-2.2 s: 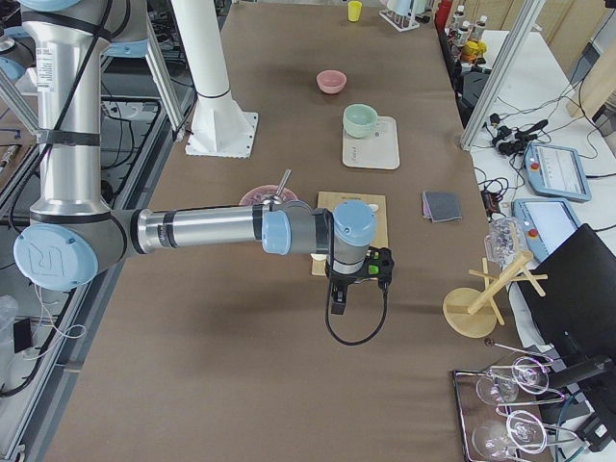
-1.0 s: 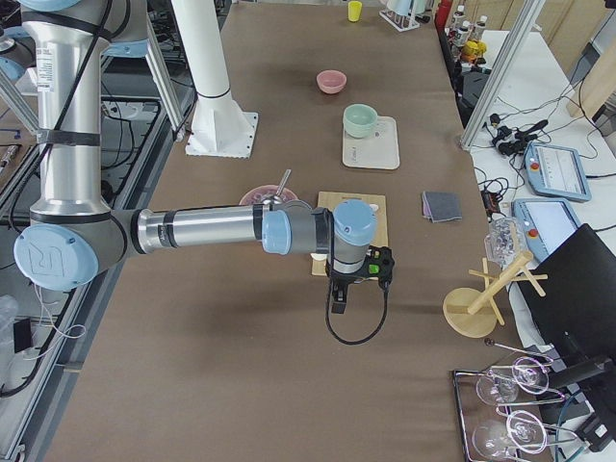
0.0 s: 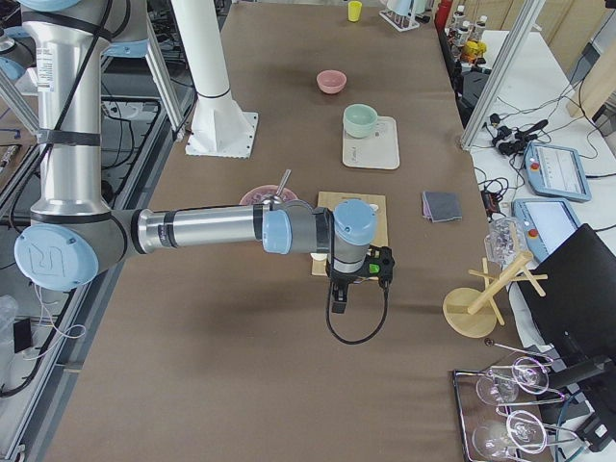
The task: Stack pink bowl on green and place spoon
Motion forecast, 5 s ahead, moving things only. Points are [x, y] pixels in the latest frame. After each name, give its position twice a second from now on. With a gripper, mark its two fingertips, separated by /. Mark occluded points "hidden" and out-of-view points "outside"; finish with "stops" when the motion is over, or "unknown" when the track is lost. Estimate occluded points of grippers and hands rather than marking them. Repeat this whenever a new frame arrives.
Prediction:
robot's left gripper: outside/[339, 3] outside/[340, 3] outside/[340, 3] outside/[340, 3] outside/[340, 3] outside/[340, 3] outside/[340, 3] outside/[343, 2] outside [358, 3]/[357, 9] [344, 35]/[345, 41]
robot's right gripper: [339, 274]/[337, 306] [339, 272]/[338, 304] [339, 269]/[338, 302] [339, 268]/[338, 301] [339, 268]/[338, 301] [340, 268]/[338, 300] [340, 267]/[338, 300] [340, 267]/[339, 300] [340, 266]/[339, 299] [342, 264]/[341, 296] [343, 262]/[342, 294]

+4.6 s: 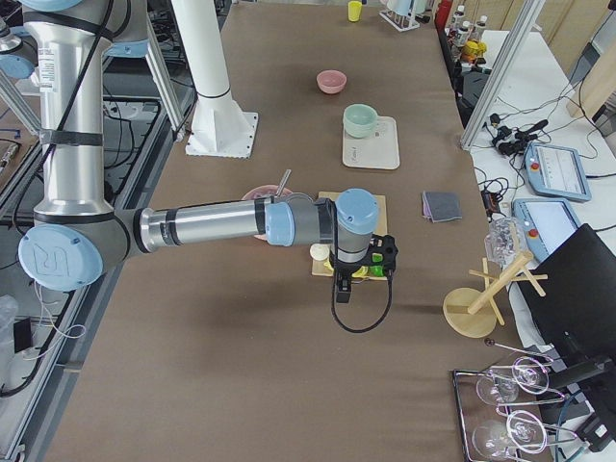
small pink bowl: [331, 82] [331, 82] [331, 82] [331, 79] [330, 77] [340, 68] [357, 56] [366, 49] [366, 50] [367, 50] [365, 59]
robot's left gripper: [355, 12]/[355, 17] [338, 46]/[339, 52] [330, 67]/[331, 73] [330, 74]/[331, 78] [327, 76]/[327, 76] [333, 59]/[333, 60] [353, 46]/[353, 46] [359, 44]/[359, 45] stops
robot's right gripper: [343, 264]/[342, 296] [343, 262]/[342, 294] [343, 263]/[342, 295] [343, 263]/[343, 295] [346, 259]/[346, 291] [365, 223]/[365, 254] [366, 186]/[366, 209] [356, 192]/[358, 212] [352, 201]/[354, 219] [350, 203]/[351, 217] [350, 208]/[351, 211]

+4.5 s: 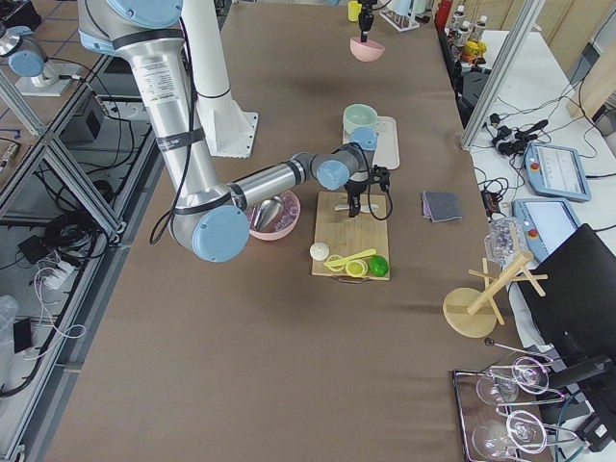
small pink bowl: [367, 50] [365, 59] [362, 68] [361, 78] [360, 94] [360, 108] stops
white spoon: [358, 208] [364, 200] [369, 192] [374, 186] [377, 181] [379, 177] [380, 172] [381, 167] [380, 153] [373, 122] [367, 97]
robot's left gripper: [359, 45]/[359, 45] [359, 45]/[359, 45] [357, 51]/[357, 51] [355, 77]/[356, 77] [358, 96]/[358, 96] [356, 103]/[356, 103] [355, 105]/[355, 105] [356, 104]/[356, 105] [367, 81]/[371, 84] [372, 51]/[374, 53] [370, 49]/[372, 51]
robot's right gripper: [350, 203]/[351, 217] [351, 207]/[351, 211] [358, 197]/[359, 201] [366, 186]/[367, 190] [370, 180]/[370, 183] [370, 179]/[371, 182] [371, 177]/[371, 180] [371, 175]/[371, 179] [376, 151]/[376, 154] [370, 110]/[369, 113] [359, 96]/[358, 99]

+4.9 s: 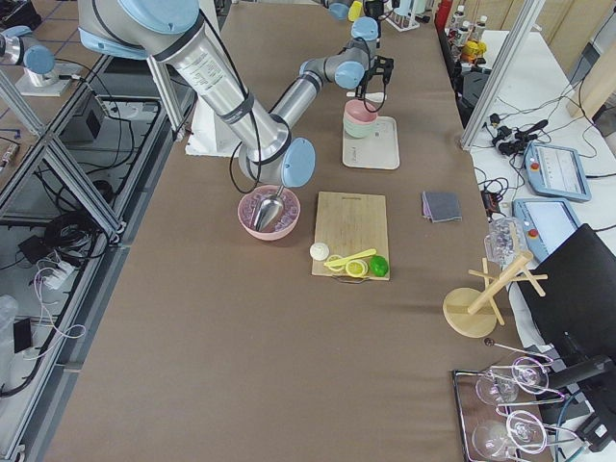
white spoon: [368, 96] [363, 102] [359, 108] [354, 114] stops
robot's left gripper: [370, 49]/[372, 51] [370, 49]/[372, 52] [370, 49]/[372, 52] [370, 49]/[372, 52] [370, 47]/[373, 50] [372, 33]/[373, 37] [367, 12]/[369, 17] [351, 9]/[351, 16] outside/[348, 8] outside outside
robot's right gripper: [361, 97]/[360, 100] [349, 94]/[348, 97] [347, 94]/[347, 98] [351, 88]/[347, 103] [358, 97]/[354, 116] [366, 151]/[368, 172] [368, 217]/[373, 243] [357, 267]/[357, 298] [347, 281]/[349, 312] [343, 282]/[344, 314] [339, 282]/[340, 314]

